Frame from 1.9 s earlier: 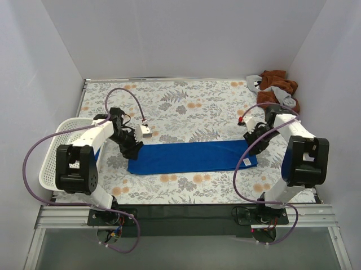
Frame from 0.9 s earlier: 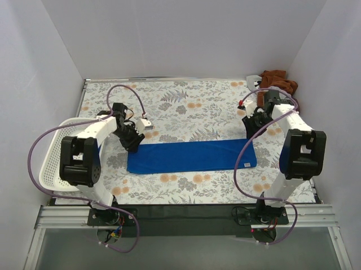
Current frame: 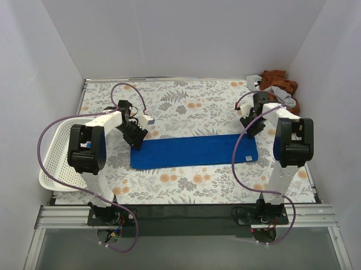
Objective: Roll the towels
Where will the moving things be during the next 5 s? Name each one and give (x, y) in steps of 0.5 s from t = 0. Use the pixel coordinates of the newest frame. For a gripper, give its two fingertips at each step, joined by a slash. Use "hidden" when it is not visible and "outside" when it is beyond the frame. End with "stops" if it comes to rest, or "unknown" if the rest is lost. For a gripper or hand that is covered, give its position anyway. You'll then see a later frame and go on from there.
robot's left gripper: (136, 146)/(140, 149) (138, 145)/(142, 149) (138, 144)/(143, 148) (138, 143)/(143, 147) (139, 142)/(144, 147) (139, 140)/(147, 147) (138, 137)/(149, 146) stops
robot's right gripper: (250, 138)/(253, 136) (250, 133)/(255, 130) (252, 140)/(259, 138) (247, 142)/(255, 141) (254, 142)/(255, 142) (252, 138)/(253, 138) (224, 144)/(225, 144) (217, 146)/(219, 146) (209, 139)/(215, 138) (219, 138)/(222, 137) (213, 154)/(216, 153)

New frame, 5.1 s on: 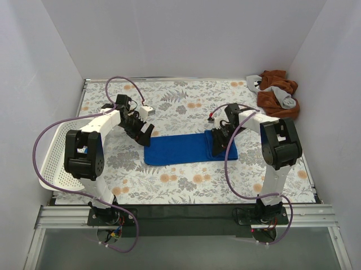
robot's left gripper: (140, 137)/(151, 146) (152, 148)/(156, 154) (151, 150)/(158, 157) (151, 149)/(158, 157) (152, 149)/(159, 156) (151, 149)/(158, 157) (151, 150)/(158, 157) (151, 150)/(158, 157) (151, 150)/(158, 157) (151, 150)/(158, 157) (150, 148)/(156, 152)
robot's right gripper: (212, 155)/(215, 154) (217, 135)/(221, 133) (212, 152)/(217, 148) (209, 157)/(213, 153) (208, 153)/(209, 152) (207, 156)/(211, 152) (207, 154)/(212, 149) (207, 158)/(210, 154) (209, 155)/(210, 155) (209, 156)/(209, 155) (206, 150)/(213, 143)

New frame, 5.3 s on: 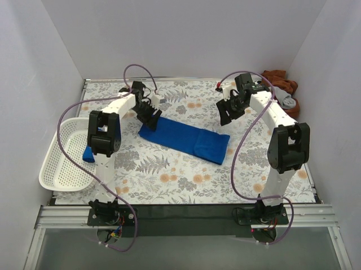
robot's left gripper: (150, 125)/(156, 130) (148, 120)/(156, 127) (147, 135)/(155, 141) (160, 123)/(167, 128) (172, 109)/(179, 116) (156, 111)/(165, 124) (168, 156)/(167, 175) (185, 172)/(180, 187) (189, 175)/(187, 184) (184, 181)/(183, 183) (185, 172)/(185, 174)
robot's right gripper: (221, 125)/(229, 120) (218, 136)/(222, 134) (218, 156)/(219, 156) (206, 172)/(210, 169) (212, 165)/(215, 163) (199, 160)/(201, 157) (199, 176)/(202, 174) (196, 163)/(197, 162) (197, 171)/(197, 171) (203, 152)/(205, 150) (211, 151)/(215, 144)

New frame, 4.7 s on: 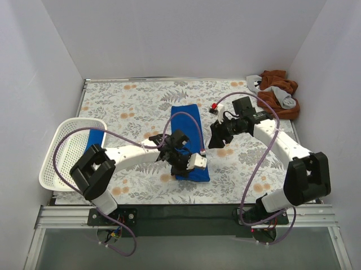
robot's left gripper: (188, 176)/(188, 178) (183, 171)/(183, 172) (183, 170)/(183, 171) (183, 169)/(183, 169) (180, 164)/(180, 166) (168, 154)/(169, 161) (182, 166)/(179, 176) (185, 173)/(184, 178) (186, 178)/(186, 179) (186, 175)/(186, 176) (186, 174)/(186, 175)
robot's right gripper: (208, 146)/(213, 141) (206, 161)/(209, 153) (194, 176)/(195, 166) (193, 178)/(194, 169) (194, 176)/(194, 175) (194, 174)/(194, 173) (195, 176)/(195, 176) (195, 175)/(195, 175) (206, 152)/(210, 146) (203, 165)/(204, 156) (193, 179)/(193, 172)

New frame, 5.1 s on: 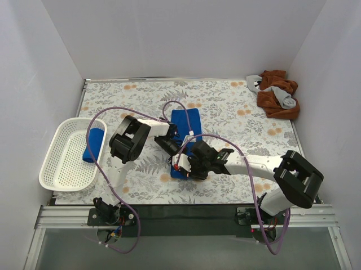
robot's left gripper: (186, 174)/(185, 175) (179, 171)/(179, 173) (162, 154)/(162, 160) (178, 170)/(177, 179) (183, 175)/(182, 179) (183, 177)/(183, 179) (184, 174)/(183, 175) (183, 173)/(183, 173) (182, 171)/(181, 172) (161, 144)/(164, 152) (177, 160)/(175, 175)
robot's right gripper: (192, 178)/(193, 172) (192, 177)/(192, 176) (191, 178)/(191, 178) (190, 178)/(190, 178) (190, 177)/(190, 177) (203, 149)/(206, 144) (206, 157)/(209, 150) (190, 173)/(191, 161) (189, 173)/(189, 172) stops

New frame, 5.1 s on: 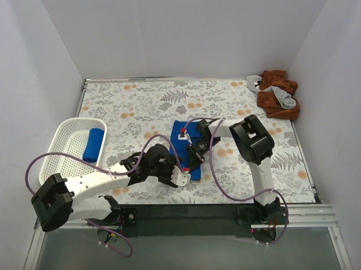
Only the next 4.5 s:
robot's left gripper: (179, 162)/(176, 176) (183, 171)/(181, 176) (184, 174)/(183, 178) (182, 167)/(182, 169) (182, 165)/(182, 165) (182, 164)/(182, 165) (176, 162)/(176, 166) (158, 148)/(160, 155) (161, 157)/(161, 172) (178, 162)/(175, 176)
robot's right gripper: (186, 173)/(187, 173) (187, 173)/(187, 173) (197, 147)/(200, 141) (208, 145)/(214, 134) (189, 172)/(190, 157) (188, 167)/(188, 163) (186, 168)/(186, 167) (187, 168)/(187, 167) (185, 166)/(185, 166) (184, 167)/(184, 167)

